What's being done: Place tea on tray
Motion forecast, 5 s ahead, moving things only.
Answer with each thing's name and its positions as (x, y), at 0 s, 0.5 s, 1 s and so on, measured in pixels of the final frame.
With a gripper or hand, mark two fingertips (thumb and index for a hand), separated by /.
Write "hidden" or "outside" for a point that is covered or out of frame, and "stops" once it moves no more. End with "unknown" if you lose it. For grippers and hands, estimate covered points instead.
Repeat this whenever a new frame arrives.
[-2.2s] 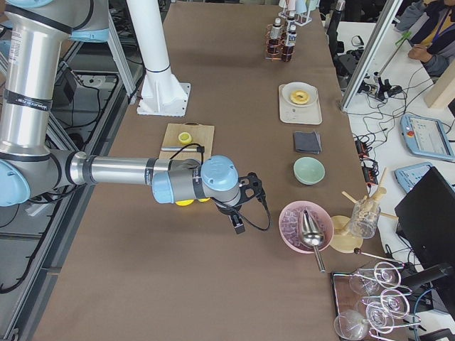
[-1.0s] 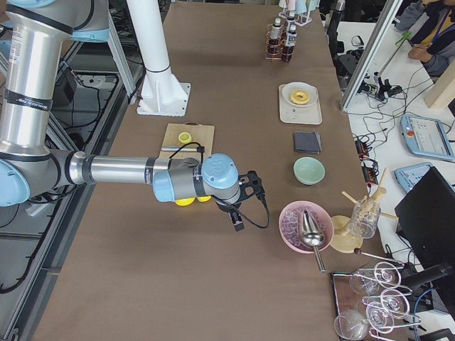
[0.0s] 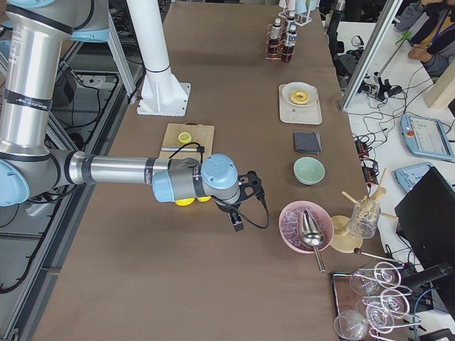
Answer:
robot's left gripper: outside outside outside outside outside outside (266, 5)/(263, 11) (268, 9)/(266, 15) (274, 13)/(271, 20) (277, 15)/(275, 22) (279, 18)/(277, 24)
robot's right gripper: (229, 201)/(238, 225) (228, 202)/(237, 226) (227, 203)/(236, 226) (228, 202)/(237, 224) (228, 202)/(237, 224) (231, 199)/(238, 222) (237, 192)/(243, 215) (237, 196)/(248, 217) (236, 197)/(246, 219) (234, 200)/(244, 221) (234, 201)/(244, 222)

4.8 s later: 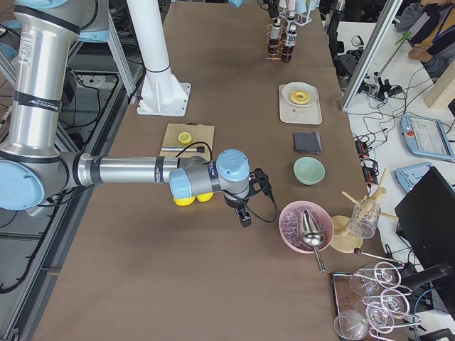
tea bottle with white cap: (274, 38) (274, 38) (275, 37) (275, 35) (274, 31) (273, 25) (270, 22) (268, 18) (260, 36) (252, 56) (244, 73)
robot's left gripper: (278, 17)/(276, 23) (279, 18)/(277, 24) (279, 21)/(278, 23) (279, 20)/(279, 22) (278, 16)/(278, 18) (277, 8)/(277, 10) outside/(277, 1) outside (269, 14)/(268, 16) (262, 31)/(261, 34) (247, 56)/(247, 60)

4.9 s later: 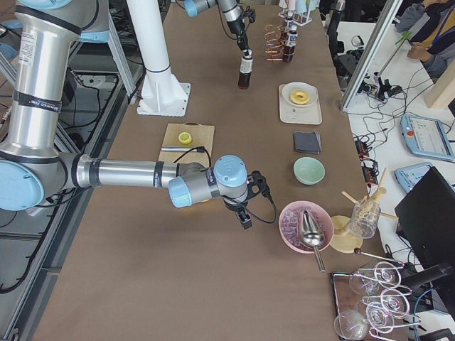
tea bottle with white cap: (245, 71) (239, 82) (238, 84) (238, 84) (237, 84) hidden hidden hidden (237, 85) stops
robot's left gripper: (249, 52)/(248, 55) (243, 65)/(242, 69) (242, 67)/(240, 70) (239, 64)/(236, 72) (246, 54)/(242, 63) (256, 41)/(252, 49) (262, 30)/(257, 36) (261, 19)/(256, 25) (261, 14)/(256, 20) stops
robot's right gripper: (234, 203)/(245, 224) (234, 201)/(245, 222) (234, 201)/(246, 221) (238, 195)/(249, 216) (252, 162)/(258, 183) (252, 118)/(254, 136) (240, 90)/(240, 106) (229, 71)/(229, 85) (230, 65)/(231, 76) (234, 62)/(236, 72) (235, 63)/(238, 71)

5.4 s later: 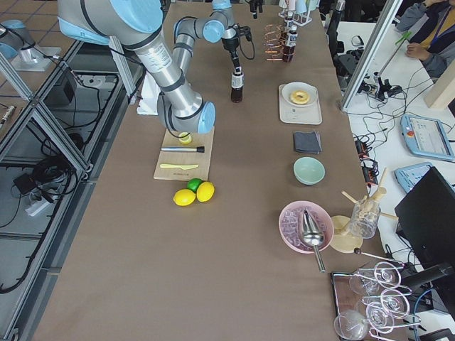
tea bottle with white cap: (237, 85) (237, 85) (246, 83) (256, 82) (266, 81) (293, 91) (305, 98) (304, 101) (304, 102) (304, 102) hidden
robot's left gripper: (261, 14)/(256, 19) (260, 14)/(255, 20) (260, 14)/(255, 20) (260, 14)/(255, 19) (253, 7)/(248, 11) (248, 3)/(243, 7) stops
robot's right gripper: (236, 65)/(238, 72) (237, 66)/(239, 72) (238, 67)/(239, 72) (240, 66)/(242, 69) (267, 62)/(268, 66) (303, 72)/(304, 76) (311, 81)/(312, 85) (310, 84)/(311, 87) (309, 85)/(311, 89) (307, 76)/(311, 87) (299, 85)/(304, 100)

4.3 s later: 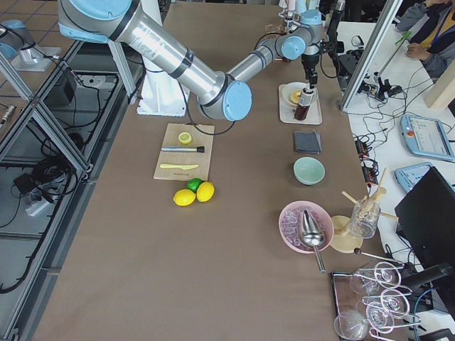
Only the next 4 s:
hand on the left: outside outside outside outside outside outside outside (421, 18)/(414, 18) (410, 37)/(402, 35)
robot's left gripper: (250, 1)/(245, 5) (249, 1)/(244, 4) (245, 5)/(241, 8) (244, 7)/(241, 11) outside/(241, 3) outside outside outside outside
robot's right gripper: (308, 80)/(312, 88) (302, 79)/(307, 92) (286, 117)/(293, 132) (265, 174)/(275, 193) (243, 214)/(253, 239) (238, 221)/(246, 247) stops

